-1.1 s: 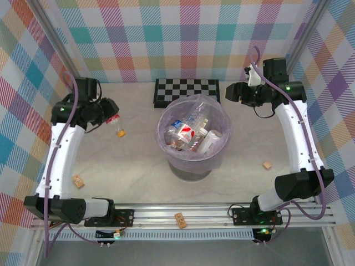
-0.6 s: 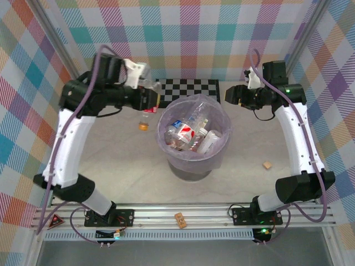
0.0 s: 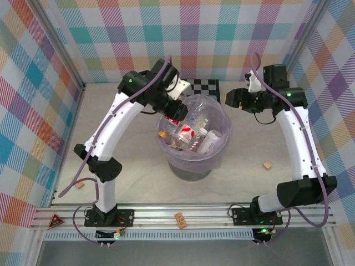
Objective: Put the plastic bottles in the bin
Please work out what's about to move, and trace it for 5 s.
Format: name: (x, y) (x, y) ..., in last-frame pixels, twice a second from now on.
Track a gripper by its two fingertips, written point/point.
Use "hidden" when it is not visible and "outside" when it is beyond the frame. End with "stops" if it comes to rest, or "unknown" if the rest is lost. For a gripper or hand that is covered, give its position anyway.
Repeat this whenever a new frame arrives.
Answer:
clear bottle with orange cap and red label: (174, 116) (176, 120) (178, 118) (171, 119) (162, 119) (153, 120) (143, 123) (137, 124) (154, 117) (167, 111) (167, 111)
gray bin with purple liner: (193, 137) (193, 137) (193, 137) (186, 137) (177, 136) (169, 136) (161, 135) (158, 134) (173, 129) (186, 125) (186, 125)
large clear bottle with red and white label: (190, 126) (190, 127) (194, 127) (187, 127) (177, 126) (167, 126) (159, 126) (155, 125) (171, 120) (184, 115) (184, 115)
robot's left gripper: (177, 113)/(184, 116) (178, 115)/(184, 118) (176, 109)/(195, 116) (171, 104)/(187, 110) (150, 109)/(170, 112) (118, 121)/(136, 117) (110, 124)/(124, 119) (135, 114)/(146, 110) (162, 101)/(173, 98) (153, 86)/(173, 83) (94, 120)/(114, 112)
robot's right gripper: (226, 101)/(236, 104) (226, 103)/(236, 106) (227, 104)/(237, 107) (229, 114)/(237, 117) (216, 130)/(222, 132) (189, 120)/(193, 122) (169, 106)/(172, 106) (185, 97)/(188, 98) (205, 93)/(209, 94) (223, 89)/(240, 93) (240, 126)/(260, 130)

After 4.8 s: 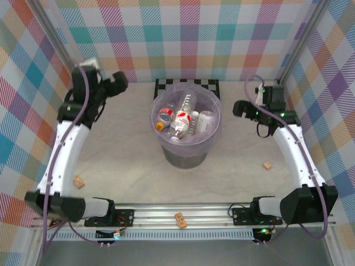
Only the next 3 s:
robot's left gripper: (101, 85)/(122, 77) (97, 140)/(116, 133) (96, 136)/(114, 130) (97, 133)/(116, 128) (107, 131)/(125, 127) (109, 134)/(128, 132) (109, 133)/(127, 130)
robot's right gripper: (237, 108)/(257, 112) (239, 132)/(259, 136) (238, 126)/(256, 128) stops

